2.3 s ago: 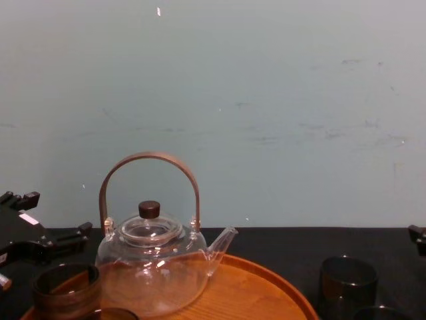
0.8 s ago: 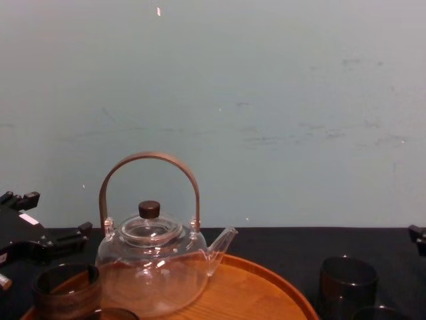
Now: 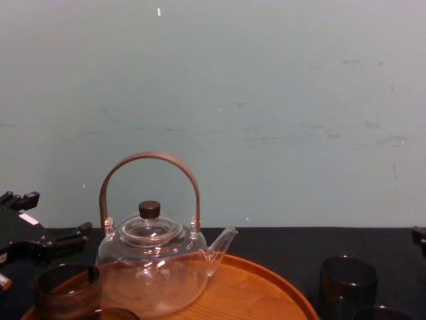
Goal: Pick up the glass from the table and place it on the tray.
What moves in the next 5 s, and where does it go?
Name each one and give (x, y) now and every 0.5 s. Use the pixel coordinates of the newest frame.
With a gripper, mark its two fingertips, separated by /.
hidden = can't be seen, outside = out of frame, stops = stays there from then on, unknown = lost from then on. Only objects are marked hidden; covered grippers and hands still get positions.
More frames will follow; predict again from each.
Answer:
right gripper: (415, 235)/(425, 213) (422, 257)/(425, 232) outside outside outside (396, 319)/(421, 319) (388, 319)/(413, 319) (379, 319)/(402, 317) (373, 319)/(393, 315) (373, 319)/(391, 316) (374, 319)/(394, 301)

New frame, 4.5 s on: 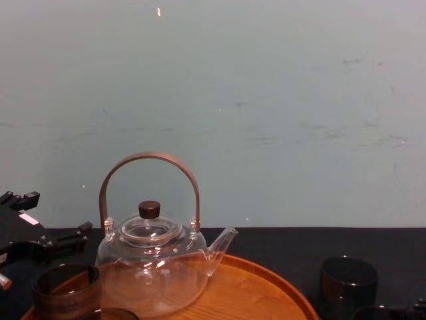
dark tinted glass: (381, 316) (385, 309) (378, 292) (331, 269) (286, 273) (257, 293) (243, 307) (239, 313) stops
right gripper: (373, 319)/(391, 316) (374, 319)/(394, 301) (365, 302)/(385, 268) (316, 274)/(338, 235) (272, 280)/(294, 242) (245, 309)/(264, 271) (230, 319)/(249, 296) (227, 319)/(246, 311) (226, 319)/(246, 315) (225, 319)/(249, 315) (231, 319)/(256, 313)

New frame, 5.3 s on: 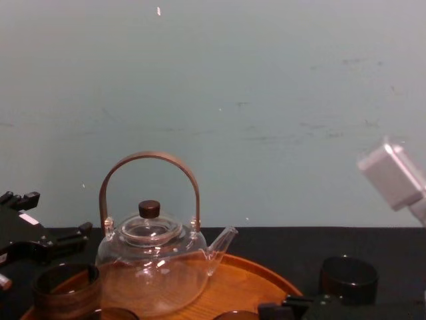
right gripper: (234, 319)/(261, 312) (282, 319)/(311, 307) (335, 319)/(365, 293) (365, 301)/(397, 272) (365, 296)/(401, 270) (355, 298)/(391, 275) (349, 297)/(386, 276) (340, 297)/(376, 276) (331, 296)/(367, 276) (323, 295)/(358, 275) (321, 294)/(356, 275)

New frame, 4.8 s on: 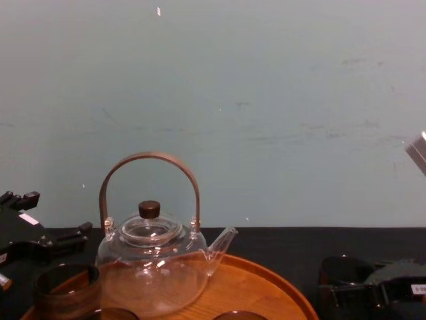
dark tinted glass: (347, 290) (346, 289) (357, 266) (352, 223) (309, 218) (281, 236) (260, 257) (259, 276) (259, 288) (259, 291) (259, 292)
right gripper: (321, 295)/(356, 275) (321, 294)/(356, 275) (334, 269)/(368, 249) (331, 226)/(364, 204) (288, 222)/(318, 195) (261, 241)/(290, 213) (240, 264)/(270, 234) (238, 283)/(267, 253) (238, 298)/(266, 267) (237, 302)/(266, 271) (237, 303)/(267, 271)

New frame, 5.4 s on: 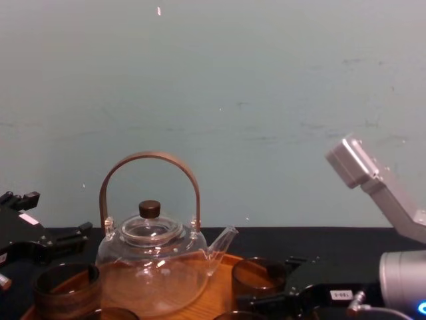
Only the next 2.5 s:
right gripper: (237, 305)/(269, 271) (268, 300)/(297, 265) (310, 277)/(337, 243) (352, 234)/(390, 209) (378, 229)/(420, 207) (382, 244)/(425, 222)

